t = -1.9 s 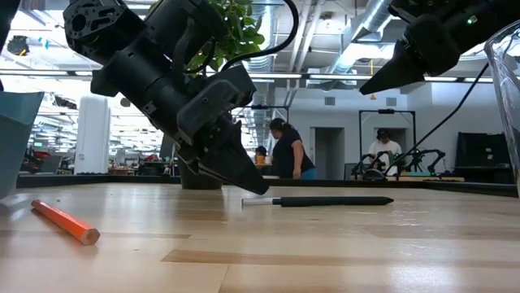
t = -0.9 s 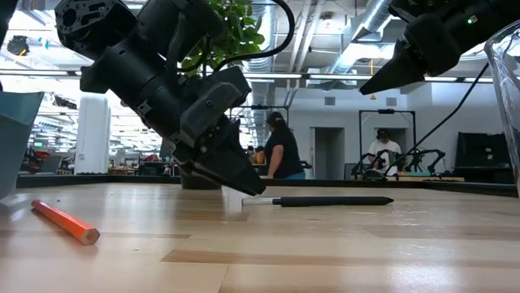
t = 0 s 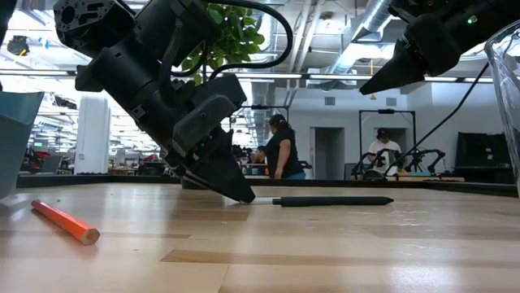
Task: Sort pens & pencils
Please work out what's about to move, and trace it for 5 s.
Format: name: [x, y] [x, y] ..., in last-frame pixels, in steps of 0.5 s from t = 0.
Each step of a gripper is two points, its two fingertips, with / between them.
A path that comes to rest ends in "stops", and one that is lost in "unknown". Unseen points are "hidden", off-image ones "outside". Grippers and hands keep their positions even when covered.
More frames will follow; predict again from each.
robot's left gripper: [244, 199]/[248, 200] [247, 199]/[251, 200] [259, 208]/[263, 208] [267, 217]/[271, 218] [267, 218]/[271, 218] [267, 218]/[271, 219] [266, 220]/[269, 220] [267, 221]/[270, 222] [274, 223]/[276, 223] stops

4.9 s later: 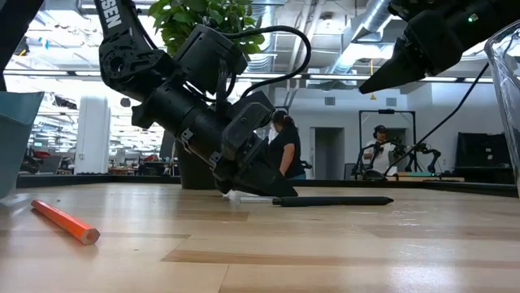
robot's left gripper: [275, 225]/[275, 225] [275, 225]/[275, 225] [275, 225]/[275, 225] [276, 225]/[276, 224] [276, 224]/[277, 224] [279, 221]/[279, 221] [280, 219]/[280, 219] [281, 218]/[281, 218] [287, 216]/[288, 216] [292, 209]/[292, 210] [273, 196]/[273, 196]
robot's right gripper: [361, 90]/[362, 90] [361, 91]/[362, 90] [361, 91]/[362, 90] [361, 91]/[362, 90] [361, 91]/[362, 90] [362, 92]/[363, 92] [362, 92]/[363, 92] [362, 92]/[363, 92] [365, 92]/[365, 92] [368, 88]/[368, 88] [378, 58]/[378, 59]

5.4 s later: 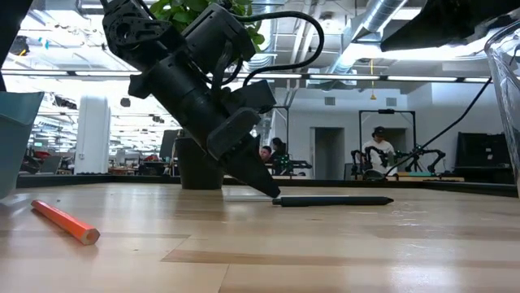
white pen: [286, 199] [294, 199] [303, 200] [305, 200] [305, 200] [313, 201] [315, 201] [318, 200] [315, 200] [306, 199] [301, 199]
robot's left gripper: [271, 195]/[271, 195] [268, 199]/[268, 199] [278, 216]/[278, 216] [280, 221]/[282, 221] [278, 225]/[279, 226] [286, 229]/[286, 229] [288, 227]/[288, 227] [296, 221]/[296, 221] [297, 215]/[297, 215] [287, 195]/[287, 195] [287, 193]/[287, 193]

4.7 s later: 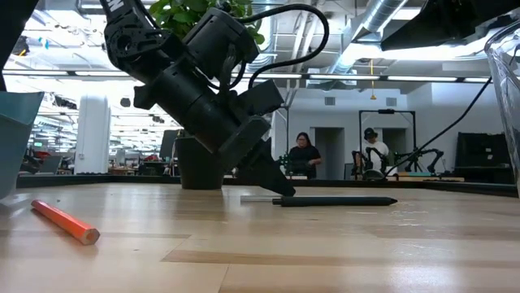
robot's right gripper: [383, 46]/[382, 48] [386, 65]/[384, 66] [377, 122]/[375, 121] [382, 153]/[379, 154] [375, 190]/[370, 188] [369, 197]/[363, 195] [362, 188]/[356, 185] [345, 203]/[339, 201] [346, 209]/[340, 206] [350, 208]/[344, 206] [336, 211]/[331, 209]

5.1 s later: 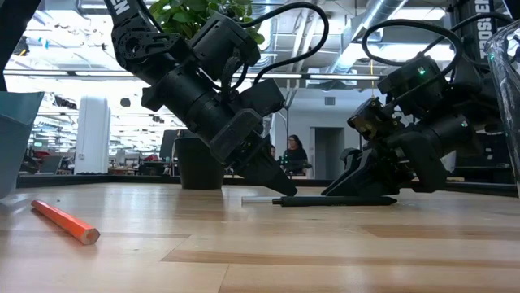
robot's left gripper: [287, 198]/[287, 198] [287, 197]/[287, 197] [287, 197]/[287, 197] [287, 196]/[287, 196] [287, 196]/[287, 196] [287, 196]/[287, 196] [284, 196]/[284, 196] [287, 193]/[289, 194] [248, 165]/[250, 168] [220, 164]/[220, 168] [209, 169]/[209, 173]
robot's right gripper: [336, 211]/[331, 208] [337, 212]/[331, 210] [336, 212]/[331, 209] [330, 211]/[325, 209] [328, 211]/[324, 209] [328, 211]/[326, 210] stops

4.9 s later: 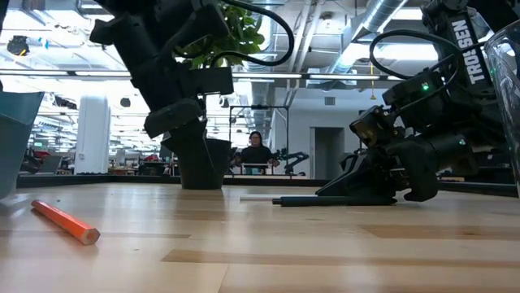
white pen: [301, 198] [301, 198] [312, 196] [324, 184] [329, 160] [339, 134] [353, 91] [368, 44] [380, 7] hidden hidden
robot's left gripper: [209, 169]/[209, 173] [209, 169]/[209, 173] [208, 169]/[208, 173] [205, 171]/[205, 175] [205, 171]/[205, 175] [200, 169]/[200, 174] [195, 168]/[195, 173] stops
robot's right gripper: [326, 207]/[325, 207] [326, 207]/[325, 206] [325, 204]/[324, 204] [339, 181]/[338, 181] [342, 160]/[341, 160] [349, 135]/[348, 135] [348, 92]/[347, 92] [332, 23]/[331, 24] outside outside outside

